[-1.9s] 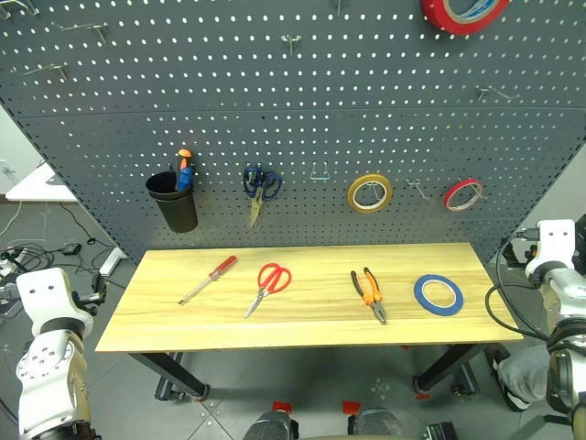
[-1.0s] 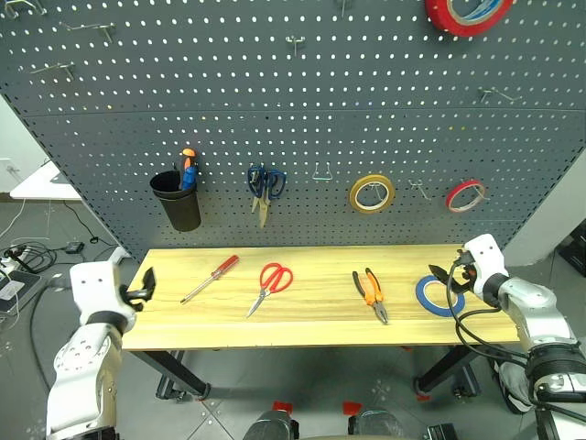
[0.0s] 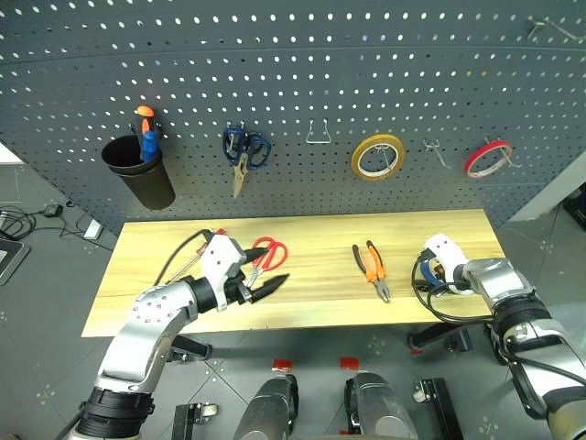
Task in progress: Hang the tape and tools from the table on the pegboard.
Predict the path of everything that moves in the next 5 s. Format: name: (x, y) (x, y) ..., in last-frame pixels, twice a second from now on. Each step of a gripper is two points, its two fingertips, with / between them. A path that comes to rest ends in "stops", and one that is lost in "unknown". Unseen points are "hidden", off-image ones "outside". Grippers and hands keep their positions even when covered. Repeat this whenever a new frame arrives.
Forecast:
blue tape roll: (444, 270) (436, 266) (437, 202) (440, 162) (433, 158) (427, 154) (416, 152) (419, 154) (421, 144) stops
orange and black pliers: (373, 269) (369, 266) (368, 264) (368, 264) (367, 263) (365, 262) (364, 262) (364, 261) (363, 255) (360, 252) (307, 154)
red scissors: (264, 262) (260, 259) (258, 259) (259, 259) (256, 260) (254, 260) (253, 259) (253, 258) (248, 252) stops
red-handled screwdriver: (198, 255) (193, 253) (192, 253) (193, 253) (190, 255) (188, 257) (185, 256) (185, 253) (179, 249) stops
left gripper: (270, 249)/(289, 274) (296, 276)/(307, 311) (300, 247)/(316, 280) (305, 230)/(322, 263) (307, 227)/(325, 259) (309, 224)/(328, 256) (302, 234)/(320, 264) (266, 264)/(281, 295) (269, 258)/(285, 290) (272, 254)/(288, 283) (235, 237)/(259, 260)
right gripper: (415, 285)/(438, 269) (418, 275)/(430, 267) (412, 226)/(423, 219) (409, 190)/(421, 180) (405, 185)/(415, 176) (401, 181)/(410, 171) (380, 198)/(415, 178) (350, 259)/(376, 247) (347, 258)/(373, 249) (353, 258)/(365, 253) (304, 180)/(315, 174)

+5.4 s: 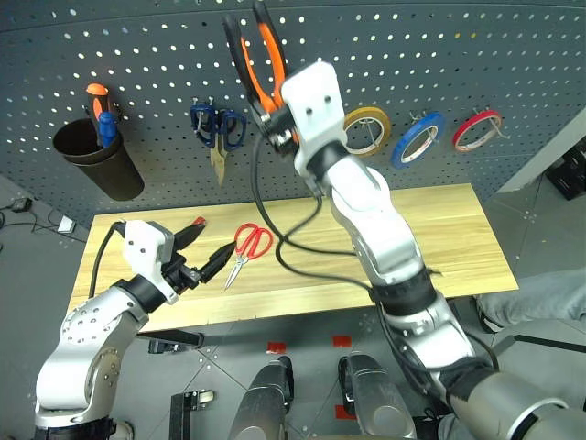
orange and black pliers: (266, 75) (279, 59) (289, 75) (293, 90) (297, 94) (297, 96) (295, 97) (296, 98) (297, 99) (297, 99) (292, 98)
red scissors: (249, 250) (248, 251) (247, 251) (247, 251) (247, 250) (246, 250) (239, 242) (230, 208) (221, 174) (217, 154) (213, 154)
left gripper: (205, 223)/(236, 242) (212, 205)/(244, 223) (220, 206)/(250, 224) (213, 235)/(245, 245) (214, 260)/(241, 265) (222, 264)/(238, 269) (224, 255)/(232, 259) (214, 226)/(222, 229) (205, 196)/(212, 199) (203, 176)/(210, 178) (178, 216)/(208, 219)
right gripper: (264, 117)/(276, 110) (274, 96)/(286, 90) (279, 113)/(296, 106) (279, 180)/(310, 166) (275, 252)/(305, 226) (274, 274)/(299, 242) (278, 269)/(303, 237) (279, 246)/(305, 213) (279, 223)/(307, 189) (274, 203)/(305, 165) (265, 212)/(299, 178)

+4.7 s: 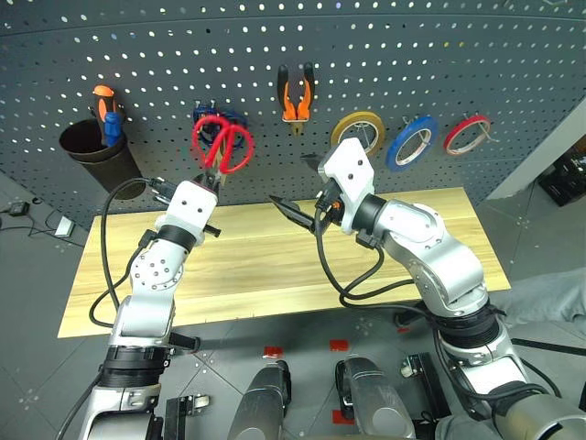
blue tape roll: (412, 143) (406, 141) (410, 125) (408, 110) (401, 109) (400, 126) (398, 150) (388, 153) (369, 152) (361, 152) (359, 152)
orange and black pliers: (296, 99) (289, 98) (282, 76) (270, 58) (260, 59) (272, 80) (288, 108) (280, 113) (260, 116) (250, 121) (248, 124)
red scissors: (220, 155) (208, 153) (191, 140) (176, 126) (167, 129) (184, 143) (211, 157) (205, 163) (187, 168) (179, 172) (179, 174)
red-handled screwdriver: (177, 247) (173, 248) (159, 241) (150, 238) (156, 245) (140, 240) (77, 158) (45, 81) (49, 111) (43, 160) (48, 166)
left gripper: (207, 173)/(214, 175) (159, 244)/(203, 247) (144, 235)/(184, 240) (146, 231)/(172, 235) (152, 238)/(164, 241) (136, 237)/(148, 239) (74, 160)/(87, 160) (42, 82)/(56, 81) (30, 91)/(56, 85) (34, 143)/(84, 132) (84, 199)/(145, 192)
right gripper: (268, 196)/(301, 157) (263, 223)/(298, 192) (244, 225)/(277, 200) (244, 234)/(274, 207) (250, 231)/(280, 203) (251, 234)/(280, 194) (239, 228)/(267, 184) (227, 197)/(263, 159) (216, 191)/(256, 152) (230, 197)/(268, 159) (247, 204)/(284, 170)

